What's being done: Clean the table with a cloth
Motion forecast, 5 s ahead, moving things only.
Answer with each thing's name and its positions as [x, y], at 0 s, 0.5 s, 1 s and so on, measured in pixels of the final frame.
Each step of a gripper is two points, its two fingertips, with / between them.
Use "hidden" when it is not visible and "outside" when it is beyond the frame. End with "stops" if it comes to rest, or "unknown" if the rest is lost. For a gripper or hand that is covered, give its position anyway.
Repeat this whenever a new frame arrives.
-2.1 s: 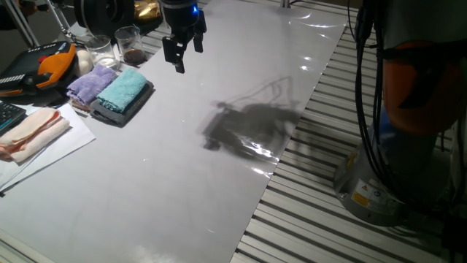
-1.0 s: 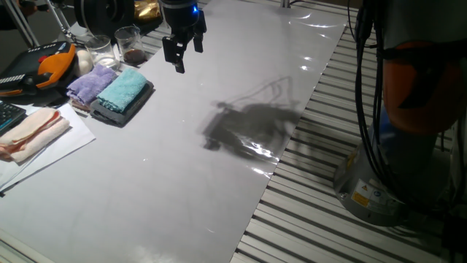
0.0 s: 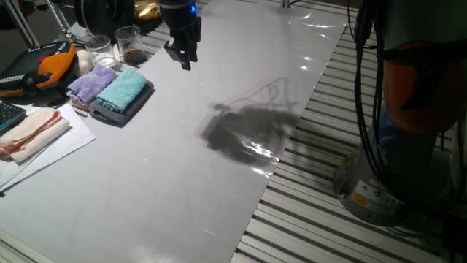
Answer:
gripper: [186, 68]/[193, 60] [189, 65]/[190, 64] [188, 66]/[188, 66] [183, 65]/[183, 65] [178, 61]/[178, 61] [171, 62]/[171, 62] [171, 62]/[171, 62] [171, 62]/[171, 62] [171, 62]/[171, 62] [165, 58]/[165, 58] [154, 61]/[154, 61]

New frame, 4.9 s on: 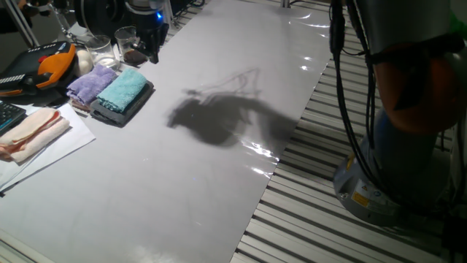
gripper: [154, 61]/[154, 61] [145, 61]/[145, 61] [144, 57]/[144, 57] [144, 57]/[144, 57] [144, 57]/[144, 57] [139, 60]/[139, 60] [132, 67]/[132, 67] [127, 72]/[127, 72] [125, 75]/[125, 75] stops

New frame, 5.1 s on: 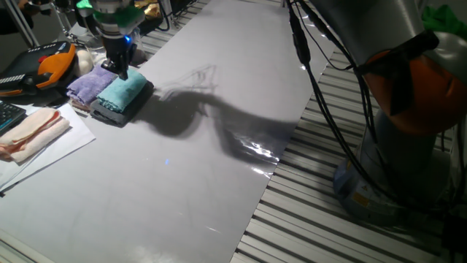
gripper: [123, 77]/[123, 77] [123, 81]/[123, 81] [124, 82]/[124, 82] [121, 86]/[126, 82] [116, 89]/[130, 77] [112, 89]/[131, 73] [111, 90]/[130, 74] [111, 92]/[130, 75] [110, 91]/[129, 75] stops

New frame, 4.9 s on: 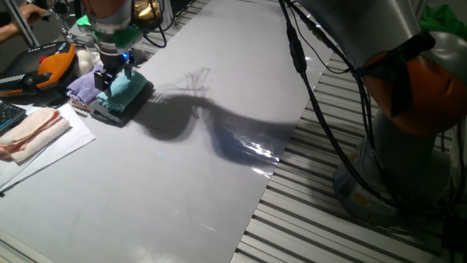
gripper: [107, 93]/[126, 76] [109, 92]/[128, 76] [111, 95]/[129, 79] [111, 98]/[129, 82] [114, 100]/[128, 88] [115, 102]/[128, 89] [115, 103]/[128, 90] [117, 100]/[126, 92] [120, 98]/[123, 94] [119, 96]/[122, 93] [118, 90]/[121, 87]

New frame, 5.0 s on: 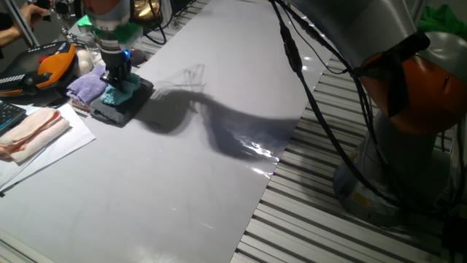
teal cloth: [120, 88] [122, 77] [127, 70] [133, 74] [134, 74] [136, 76] [143, 81] [150, 86] [158, 95] [162, 99] [162, 99]
gripper: [118, 90]/[121, 87] [119, 79]/[123, 76] [123, 72]/[127, 69] [131, 75]/[134, 72] [132, 76]/[135, 73] [132, 75]/[135, 72] [138, 78]/[141, 75] [150, 89]/[153, 86] [159, 100]/[162, 97] stops

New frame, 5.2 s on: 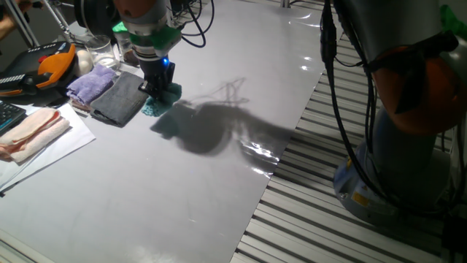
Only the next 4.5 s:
teal cloth: [162, 99] [162, 99] [162, 99] [161, 99] [158, 105] [154, 117] [150, 133] [149, 146] [151, 152] [151, 154]
gripper: [160, 101]/[163, 97] [160, 101]/[163, 97] [160, 101]/[163, 97] [160, 101]/[163, 98] [157, 105]/[160, 102] [146, 118]/[150, 114] [144, 134]/[148, 131] [145, 145]/[149, 142] [147, 151]/[151, 148] [148, 154]/[152, 151]

